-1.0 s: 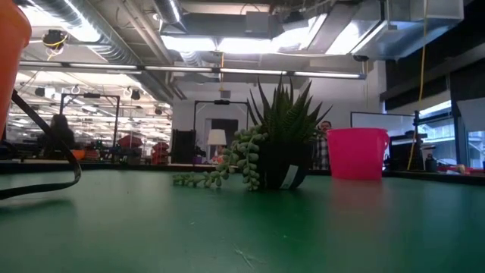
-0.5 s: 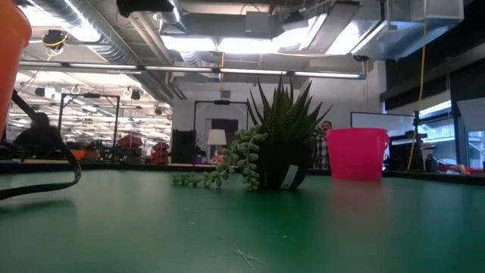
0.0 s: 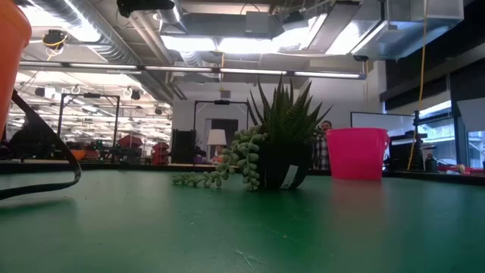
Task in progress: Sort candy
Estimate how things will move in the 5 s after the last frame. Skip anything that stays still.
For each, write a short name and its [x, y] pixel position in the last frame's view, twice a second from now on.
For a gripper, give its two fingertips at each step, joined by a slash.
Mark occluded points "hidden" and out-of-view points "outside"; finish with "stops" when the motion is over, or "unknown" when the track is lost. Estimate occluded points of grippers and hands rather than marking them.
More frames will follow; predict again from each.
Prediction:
robot's left gripper: [175, 5]/outside outside outside [137, 7]/[137, 7] [132, 18]/[132, 18] [121, 15]/[121, 15] [111, 4]/[111, 4] [115, 2]/[115, 2] stops
robot's right gripper: outside outside outside [369, 39]/[368, 40] [366, 62]/[366, 62] [387, 37]/[387, 37] [396, 12]/[396, 13] [390, 31]/[390, 31] [387, 52]/[387, 52] stops

